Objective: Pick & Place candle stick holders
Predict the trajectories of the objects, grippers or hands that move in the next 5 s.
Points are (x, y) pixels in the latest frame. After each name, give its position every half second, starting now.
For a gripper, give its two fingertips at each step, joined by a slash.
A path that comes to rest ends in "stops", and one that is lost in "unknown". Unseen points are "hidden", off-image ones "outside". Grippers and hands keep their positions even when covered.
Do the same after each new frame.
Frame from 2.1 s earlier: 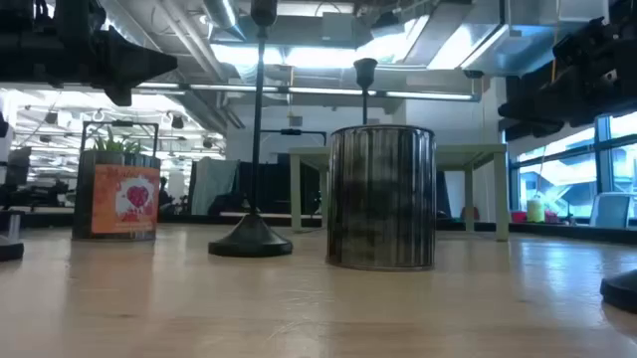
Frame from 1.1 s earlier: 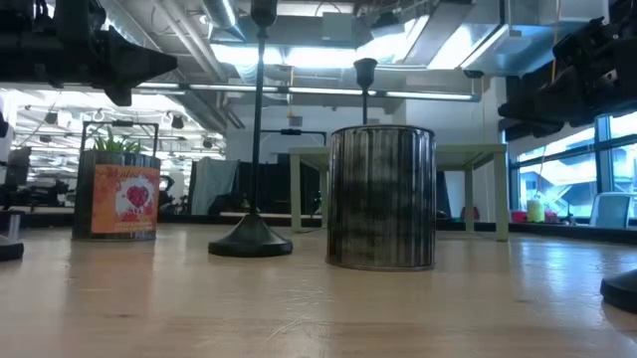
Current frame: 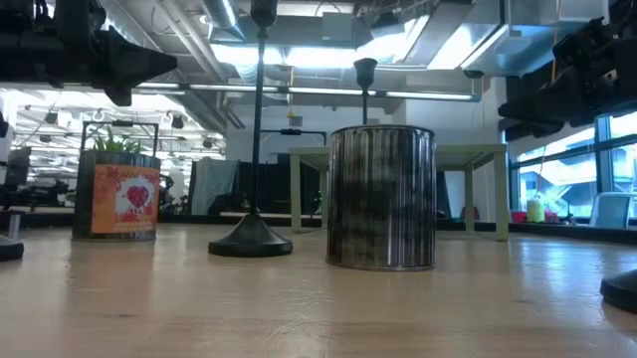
robot's right gripper: (501, 110)/(498, 111) (501, 109)/(498, 111) (501, 110)/(498, 111) (501, 110)/(498, 111) (501, 110)/(498, 111) (501, 110)/(498, 111) (500, 109)/(498, 111) (501, 110)/(498, 111) (501, 109)/(498, 111) (503, 104)/(500, 106) (493, 74)/(492, 76)

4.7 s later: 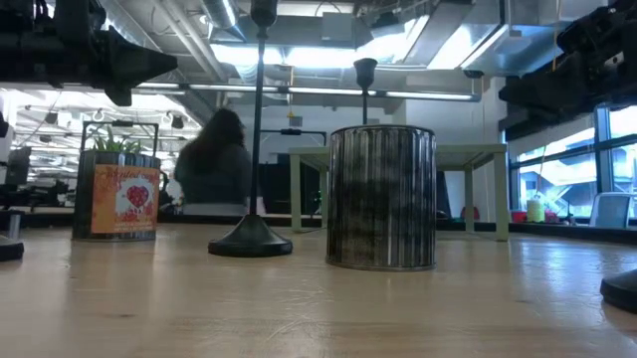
black candlestick holder: (363, 149) (363, 149) (363, 149) (363, 149) (363, 149) (363, 149) (363, 149) (362, 147) (352, 112) (367, 75) (403, 51)
robot's left gripper: (179, 64)/(179, 64) (179, 63)/(179, 63) (176, 44)/(174, 39) outside (202, 45)/(198, 35) (213, 53)/(212, 45) (212, 56)/(211, 48) (212, 56)/(211, 49) (212, 56)/(211, 49) (212, 59)/(210, 52) (210, 63)/(209, 56)
robot's right gripper: (501, 92)/(499, 95) (494, 62)/(493, 64) (485, 36)/(480, 43) (441, 46)/(436, 57) (410, 100)/(408, 110) (377, 104)/(378, 115) (359, 120)/(361, 128) (359, 121)/(360, 123) (351, 82)/(351, 84) (360, 7)/(360, 11) outside

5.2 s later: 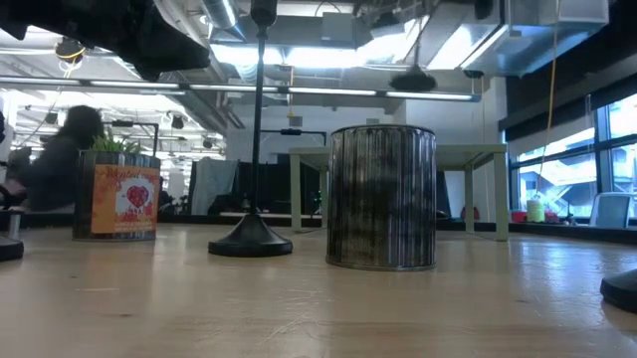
black candlestick holder: (418, 42) (442, 77) (445, 91) (445, 96) (444, 101) stops
robot's left gripper: (210, 64)/(209, 56) (211, 61)/(210, 54) (211, 61)/(210, 54) (211, 61)/(210, 54) (211, 61)/(210, 54) (211, 61)/(210, 54) (211, 61)/(210, 54) (207, 54)/(196, 43) (241, 54)/(227, 43) (270, 54)/(250, 34) (283, 59)/(258, 39)
robot's right gripper: outside (440, 59)/(442, 59) (440, 65)/(442, 66) (436, 89)/(438, 89) (437, 90)/(439, 90) (438, 92)/(441, 93) (442, 92)/(451, 94) (465, 66)/(466, 79) (492, 16)/(478, 41) (463, 34)/(454, 54) (452, 62)/(445, 80)

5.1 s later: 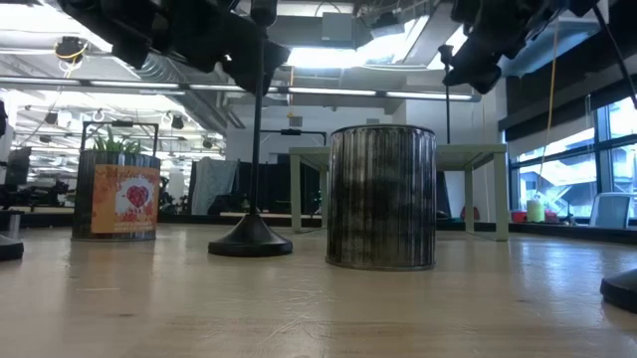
black candlestick holder: (255, 133) (270, 114) (318, 59) (364, 36) (381, 70) (395, 98) (397, 102) (406, 102) stops
robot's left gripper: (284, 57)/(261, 39) (289, 22)/(286, 18) outside outside (398, 26)/(398, 24) (398, 66)/(399, 64) (398, 68)/(400, 65) (397, 70)/(400, 65) (377, 42)/(377, 33) outside (295, 3)/outside
robot's right gripper: (451, 65)/(444, 83) (449, 70)/(443, 88) (447, 68)/(440, 85) (486, 84)/(478, 103) (504, 90)/(495, 107) (507, 87)/(497, 105) (507, 87)/(497, 105) (505, 88)/(496, 106) (519, 82)/(504, 100) (572, 80)/(536, 102) outside/(593, 60)

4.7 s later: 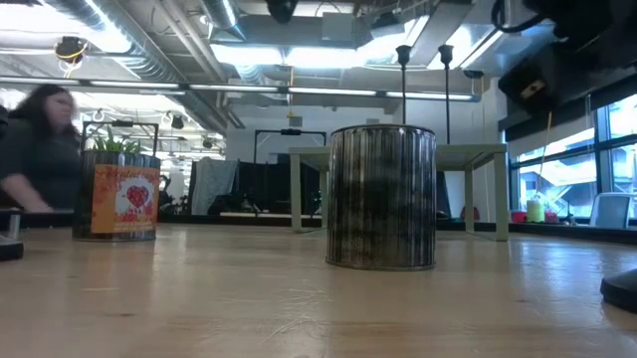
black candlestick holder: (621, 290) (621, 290) (621, 290) (621, 290) (621, 290) (621, 290) (621, 290) (570, 209) (474, 106) (354, 58) (343, 62)
robot's left gripper: outside (288, 1)/outside outside stops
robot's right gripper: (608, 64)/(557, 96) outside/(597, 7) outside/(593, 34) outside outside outside outside outside outside outside (335, 5)/(337, 6)

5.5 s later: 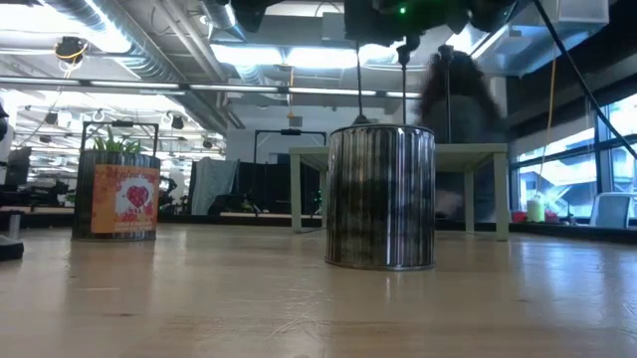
black candlestick holder: (359, 78) (359, 82) (359, 86) (358, 90) (358, 91) (360, 93) (362, 95) (363, 95) stops
robot's right gripper: (347, 38)/(349, 39) (352, 55)/(354, 56) (350, 70)/(353, 71) (348, 72)/(350, 73) (344, 75)/(346, 75) (349, 81)/(351, 81) (349, 81)/(352, 81) (352, 86)/(355, 86) (350, 85)/(355, 85) (346, 82)/(353, 83) (354, 91)/(361, 90)

